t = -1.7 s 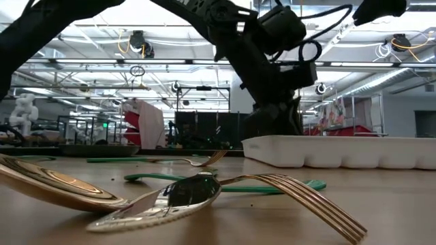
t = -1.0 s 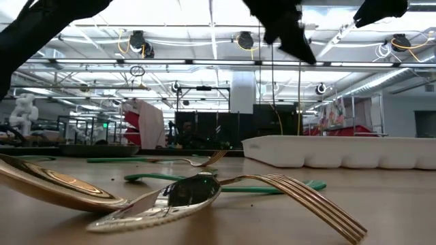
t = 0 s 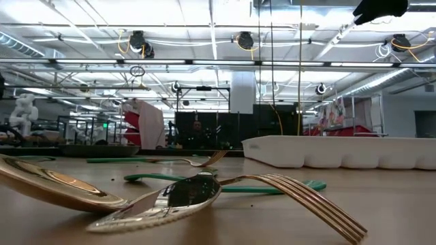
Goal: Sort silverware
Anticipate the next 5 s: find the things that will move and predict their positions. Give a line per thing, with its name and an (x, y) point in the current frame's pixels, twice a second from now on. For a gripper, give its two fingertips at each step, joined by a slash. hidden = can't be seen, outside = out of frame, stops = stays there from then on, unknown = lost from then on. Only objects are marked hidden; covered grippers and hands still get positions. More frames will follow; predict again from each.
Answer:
robot's left gripper: outside outside outside (155, 3)/outside (153, 6)/outside (151, 5)/outside (151, 7)/outside (151, 2)/outside (147, 0)/outside stops
robot's right gripper: (352, 16)/(354, 24) (350, 13)/(353, 21) (353, 6)/(354, 16) (354, 8)/(349, 23) outside/(333, 4) (319, 7)/(309, 29) (305, 26)/(284, 42) (255, 28)/(226, 38) (243, 106)/(205, 101) (210, 108)/(159, 91) (221, 184)/(167, 168)

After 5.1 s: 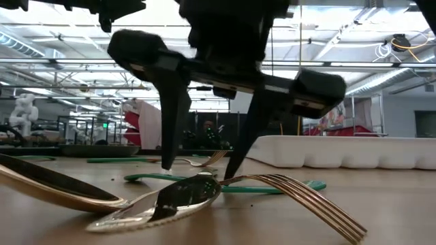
gold knife with green handle: (163, 202) (148, 201) (132, 200) (128, 189) (143, 164) (157, 139) (168, 57) (189, 23) (205, 5) hidden hidden
robot's right gripper: (218, 185)/(165, 169) (219, 190)/(176, 179) (218, 202)/(193, 197) (208, 202)/(207, 202) (217, 197)/(217, 197) (224, 159)/(224, 159) (201, 89)/(201, 89) (189, 34)/(189, 34) outside outside outside

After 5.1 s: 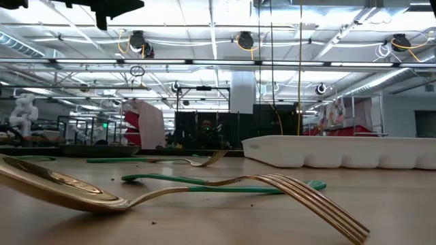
gold knife with green handle: hidden hidden hidden hidden (302, 12) (307, 29) (324, 68) (340, 95) (343, 111) (338, 122) (334, 128)
robot's left gripper: (145, 3)/outside outside outside outside outside (141, 3)/outside (142, 10)/(145, 4) (144, 12)/(147, 7) stops
robot's right gripper: outside outside outside outside (289, 16)/(289, 16) (310, 30)/(310, 30) (332, 80)/(332, 80) (341, 96)/(341, 96) (337, 106)/(337, 106) (323, 117)/(323, 117) (314, 127)/(314, 127)

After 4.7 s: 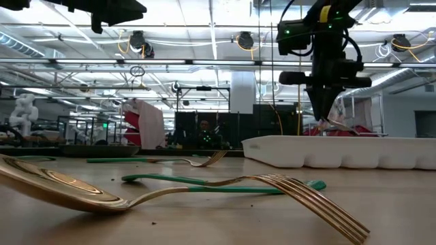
gold knife with green handle: (335, 125) (333, 131) (331, 136) (328, 142) (326, 148) (323, 151) (320, 153) (317, 155) hidden hidden hidden
robot's left gripper: (145, 15)/(148, 9) (145, 14)/(148, 9) (145, 14)/(148, 9) (145, 14)/(148, 9) (146, 12)/(149, 8) (146, 12)/(149, 8) (146, 11)/(149, 7) (146, 11)/(149, 7) (146, 10)/(148, 4) (165, 19)/(169, 14) (190, 52)/(195, 50)
robot's right gripper: (320, 121)/(320, 121) (312, 128)/(312, 128) (313, 129)/(313, 129) (316, 139)/(316, 139) (316, 147)/(316, 147) (318, 158)/(318, 158) (318, 159)/(313, 159) (316, 156)/(303, 156) (315, 122)/(303, 120) (313, 43)/(307, 44) (349, 34)/(343, 37)

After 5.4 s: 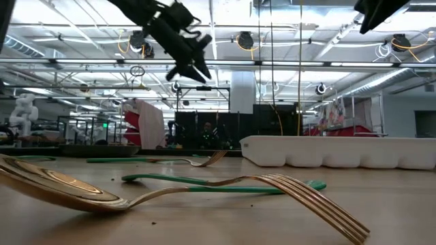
silver fork: (201, 156) (201, 156) (201, 156) (201, 156) (201, 156) (201, 156) (200, 156) (200, 157) (205, 143) (208, 114) (209, 64)
robot's left gripper: (207, 84)/(211, 80) (201, 102)/(198, 104) (205, 132)/(200, 134) (213, 140)/(207, 142) (213, 143)/(207, 144) (211, 156)/(205, 157) (205, 162)/(203, 163) (202, 164)/(201, 164) (210, 147)/(210, 147) (212, 118)/(212, 118) (212, 62)/(212, 62)
robot's right gripper: (369, 30)/(362, 33) (383, 27)/(376, 31) (379, 26)/(373, 31) (379, 26)/(373, 31) (379, 26)/(372, 30) (379, 26)/(372, 30) (373, 25)/(367, 29) stops

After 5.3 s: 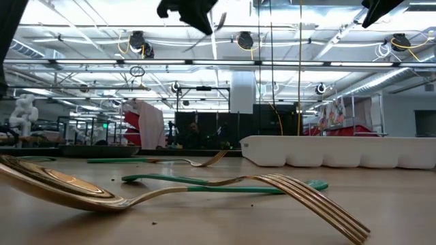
silver fork: (209, 33) (225, 25) (246, 29) (257, 51) (261, 88) (261, 106) (261, 119) (261, 132) (260, 143) hidden hidden
robot's left gripper: (209, 32)/(209, 32) (227, 23)/(227, 23) (250, 22)/(250, 22) (259, 52)/(259, 52) (262, 88)/(262, 88) (260, 107)/(260, 107) (262, 127)/(262, 127) (262, 138)/(262, 138) (259, 147)/(259, 147) (260, 153)/(258, 154) (260, 155)/(257, 155)

